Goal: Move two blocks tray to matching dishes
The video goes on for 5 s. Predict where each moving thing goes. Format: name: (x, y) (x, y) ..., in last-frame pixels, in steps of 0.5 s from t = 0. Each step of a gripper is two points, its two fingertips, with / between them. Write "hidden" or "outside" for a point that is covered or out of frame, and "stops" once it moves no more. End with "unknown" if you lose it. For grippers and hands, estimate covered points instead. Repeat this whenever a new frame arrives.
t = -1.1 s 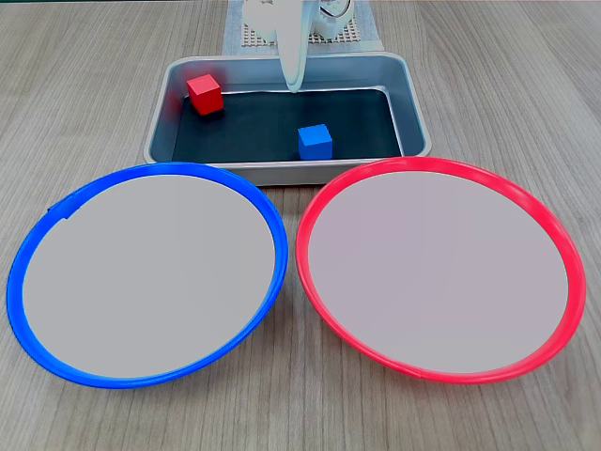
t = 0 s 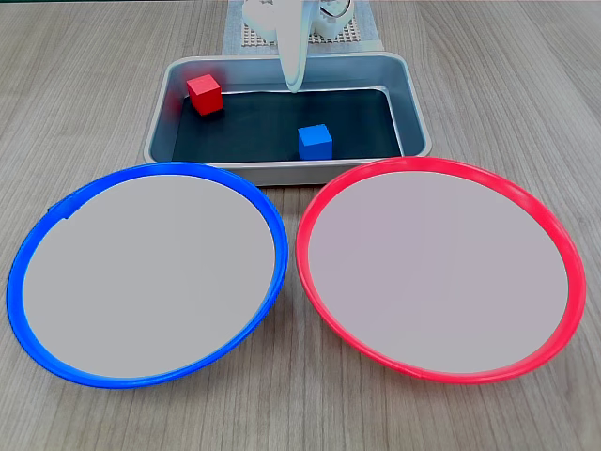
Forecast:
blue cube: (316, 143) (316, 143) (316, 143) (315, 132) (281, 125) (164, 247) (134, 291) stops
red cube: (205, 95) (205, 95) (205, 95) (205, 95) (205, 95) hidden (205, 95) (205, 95) (206, 97) (260, 123) (376, 210)
white robot gripper: (294, 91)/(294, 86) (282, 88)/(290, 84) (284, 126)/(344, 123) (291, 141)/(343, 137) (258, 132)/(307, 132) (172, 157)/(208, 155) (187, 34)/(207, 26) (190, 82)/(231, 65) (184, 100)/(222, 88) (243, 133)/(281, 130) (349, 177)/(400, 180)

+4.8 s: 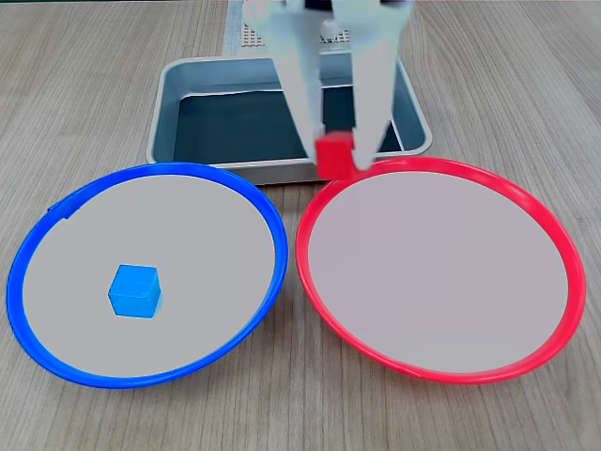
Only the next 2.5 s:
red cube: (336, 156) (436, 292) stops
white robot gripper: (316, 163)/(361, 168) (398, 199)/(460, 198) (318, 56)/(318, 51) (309, 79)/(308, 72) (303, 92)/(302, 86) (303, 92)/(302, 86)

